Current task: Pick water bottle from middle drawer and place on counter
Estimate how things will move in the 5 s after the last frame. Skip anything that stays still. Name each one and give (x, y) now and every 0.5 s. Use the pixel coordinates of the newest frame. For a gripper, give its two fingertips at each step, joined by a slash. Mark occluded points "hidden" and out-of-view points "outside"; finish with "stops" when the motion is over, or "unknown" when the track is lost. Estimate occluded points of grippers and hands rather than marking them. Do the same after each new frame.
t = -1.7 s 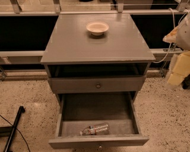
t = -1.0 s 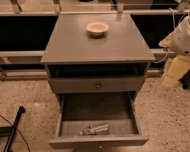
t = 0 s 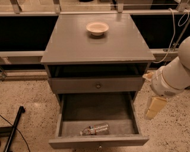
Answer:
robot gripper with yellow fingers: (143, 76)/(147, 118) (128, 84)/(137, 126) (115, 93)/(128, 133) (104, 103)/(120, 140) (98, 105)/(112, 138) (94, 106)/(106, 134) (95, 112)/(104, 135) (95, 117)/(103, 136) (95, 114)/(104, 134) (94, 112)/(107, 138) (96, 114)/(106, 135)

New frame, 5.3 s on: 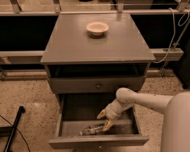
clear plastic water bottle: (96, 130) (96, 130) (95, 130) (94, 129) (92, 127) (93, 123) (94, 116) (99, 97) (105, 79) (108, 72) (111, 58)
robot gripper with yellow fingers: (97, 118)/(103, 131) (101, 120)/(106, 133) (101, 121)/(106, 134) (99, 120)/(104, 134) (96, 119)/(100, 131) (97, 114)/(101, 127) (98, 107)/(102, 121) (105, 88)/(109, 103) (111, 69)/(116, 85) (115, 63)/(118, 79) (118, 49)/(120, 66)

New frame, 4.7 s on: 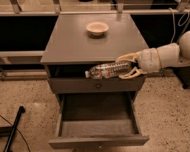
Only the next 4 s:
clear plastic water bottle: (110, 70) (112, 52) (115, 44) (117, 43) (117, 45) (117, 45) (117, 47) stops
robot gripper with yellow fingers: (116, 61)/(119, 77) (120, 44)/(120, 60) (124, 39)/(122, 54) (127, 41)/(122, 53) (126, 42)/(121, 53) (126, 42)/(121, 53) (128, 40)/(121, 56) (131, 37)/(121, 60) (136, 32)/(124, 61)

